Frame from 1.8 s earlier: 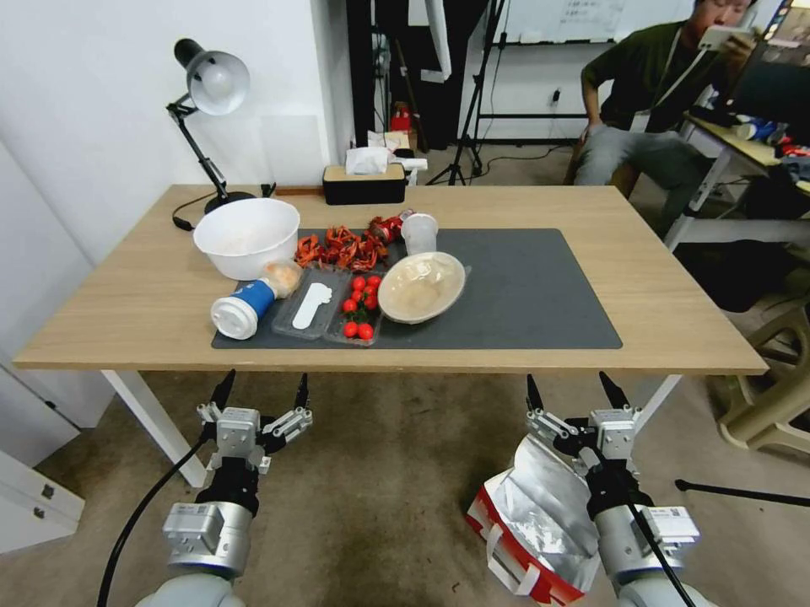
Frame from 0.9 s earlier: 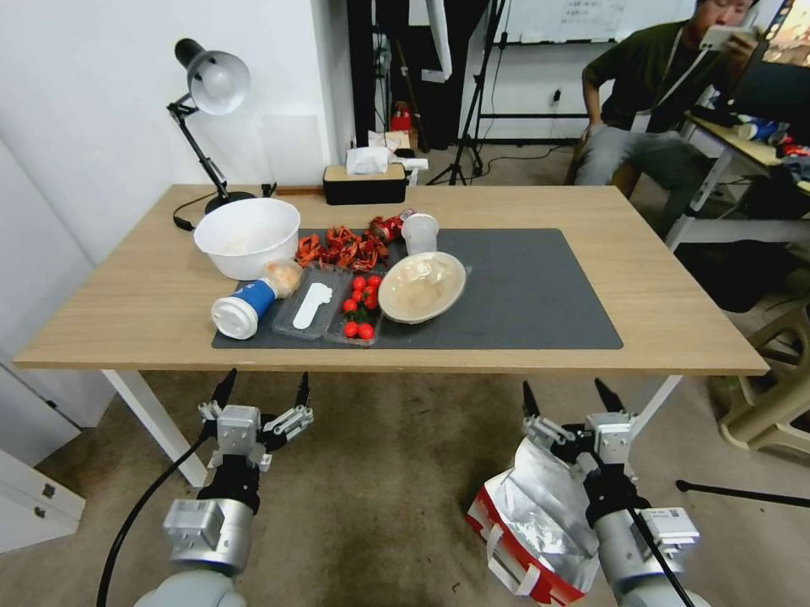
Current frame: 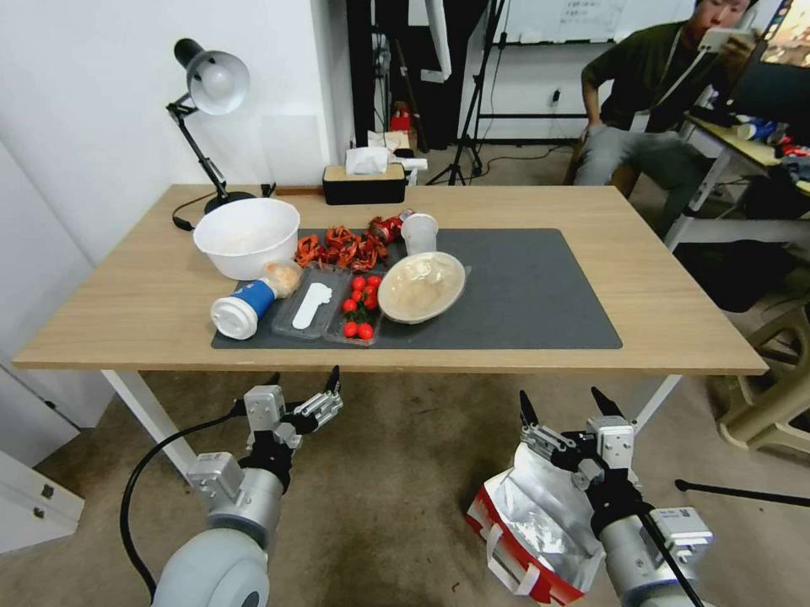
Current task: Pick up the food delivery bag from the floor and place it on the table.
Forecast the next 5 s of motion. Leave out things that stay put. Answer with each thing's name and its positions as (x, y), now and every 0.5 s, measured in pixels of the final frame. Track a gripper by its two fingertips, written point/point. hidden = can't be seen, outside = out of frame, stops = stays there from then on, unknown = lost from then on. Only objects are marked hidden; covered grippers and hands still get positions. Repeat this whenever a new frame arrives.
red and white food delivery bag: (542, 521) (544, 519) (546, 518) (548, 516) (551, 514) (554, 512) (556, 509) (559, 507) (562, 505) (565, 502) (568, 500)
robot's left gripper: (282, 374)/(338, 366) (273, 377)/(330, 368) (271, 378)/(328, 369) (271, 382)/(328, 374) (270, 383)/(328, 376) (267, 384)/(325, 377) (265, 386)/(323, 379) stops

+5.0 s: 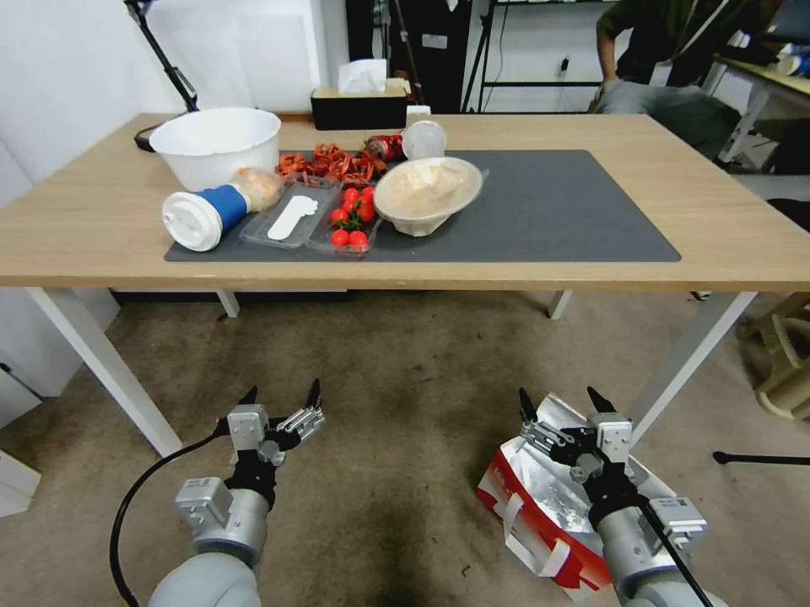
red and white food delivery bag: (568, 500) (572, 497) (575, 494) (578, 491) (581, 487) (585, 483) (590, 480) (594, 474) stops
robot's right gripper: (588, 389)/(523, 390) (589, 389)/(523, 390) (591, 389)/(525, 390) (591, 390)/(525, 391) (590, 390)/(524, 391) (589, 389)/(524, 390) (589, 390)/(524, 391) (588, 389)/(523, 391) (589, 389)/(523, 391) (590, 389)/(525, 391) (604, 382)/(538, 385)

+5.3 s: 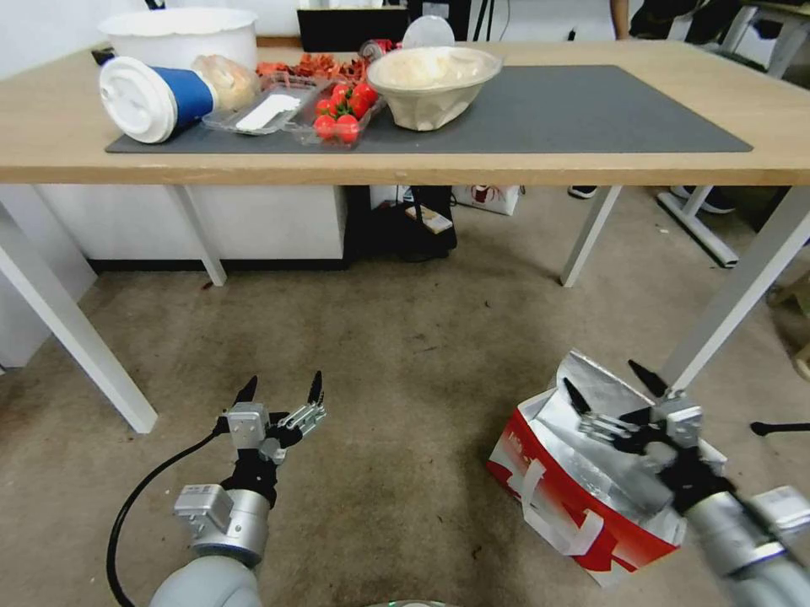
red and white food delivery bag: (597, 470) (597, 470) (597, 470) (597, 470) (597, 470) (596, 470) (594, 469) (585, 473) (568, 464) (527, 460) (500, 470)
robot's left gripper: (260, 377)/(321, 372) (256, 373)/(318, 368) (254, 377)/(315, 369) (250, 378)/(312, 369) (249, 379)/(311, 370) (247, 378)/(308, 369) (245, 377)/(306, 368) (240, 373)/(302, 363) (237, 372)/(300, 361) (232, 371)/(295, 360) (232, 371)/(294, 359)
robot's right gripper: (634, 361)/(573, 382) (663, 367)/(623, 400) (666, 382)/(640, 420) (670, 401)/(646, 439) (669, 416)/(649, 447) (661, 429)/(654, 439) (659, 434)/(659, 434) (634, 405)/(634, 405) (600, 368)/(600, 368) (566, 347)/(566, 347) (542, 348)/(542, 348)

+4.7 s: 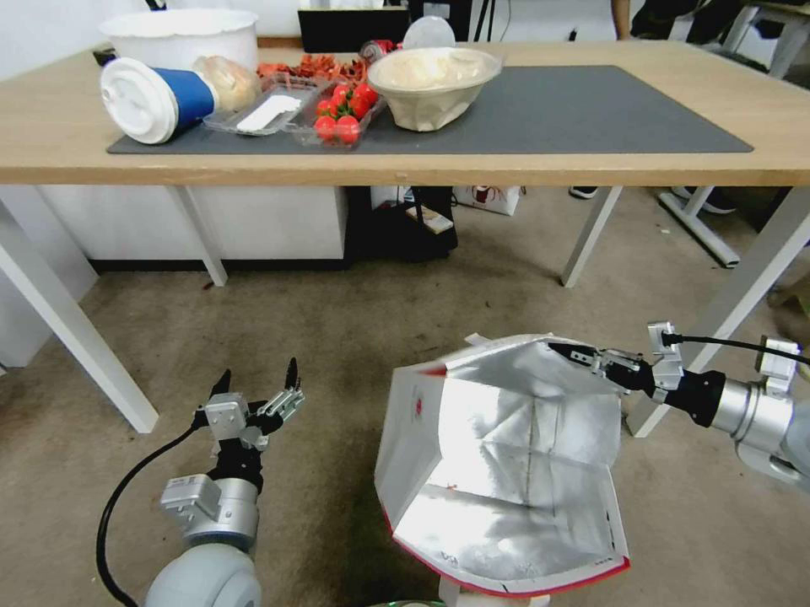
red and white food delivery bag: (505, 463) (497, 475) (486, 487) (479, 495) (480, 501) stops
robot's right gripper: (552, 346)/(552, 346) (536, 351)/(536, 351) (522, 358)/(522, 358) (517, 366)/(517, 366) (514, 374)/(514, 374) (513, 380)/(513, 380) stops

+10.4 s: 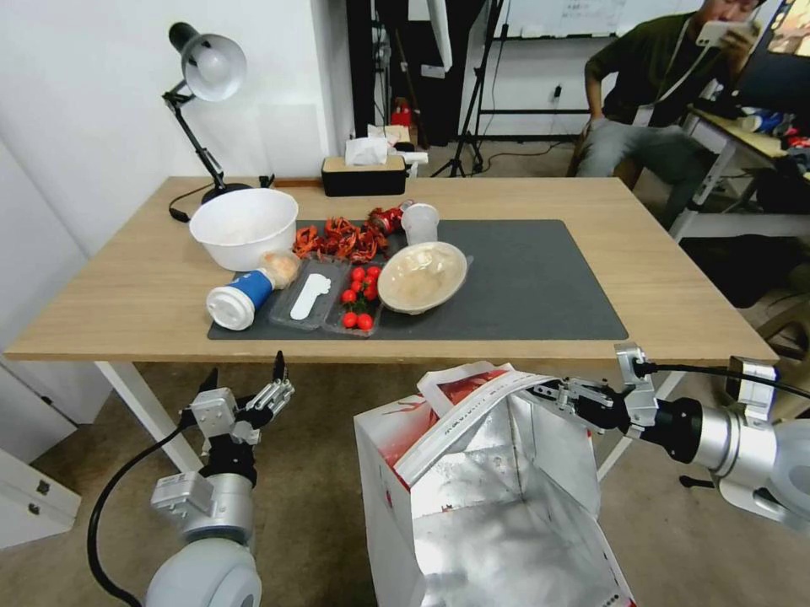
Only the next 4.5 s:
red and white food delivery bag: (483, 502) (481, 503) (485, 493) (471, 501) (484, 417) (501, 331) (570, 233) (602, 227) (617, 229) (633, 229)
robot's left gripper: (219, 368)/(281, 352) (217, 368)/(280, 352) (206, 370)/(270, 351) (193, 370)/(259, 350) (188, 370)/(254, 349) (186, 370)/(253, 349) (209, 362)/(273, 346) (212, 366)/(276, 350) stops
robot's right gripper: (513, 378)/(513, 378) (513, 380)/(513, 380) (509, 361)/(509, 361) (483, 370)/(483, 370) (470, 336)/(469, 336) (554, 168)/(554, 168) (672, 112)/(672, 111) (713, 132)/(713, 132) (724, 178)/(724, 177) (749, 187)/(749, 187)

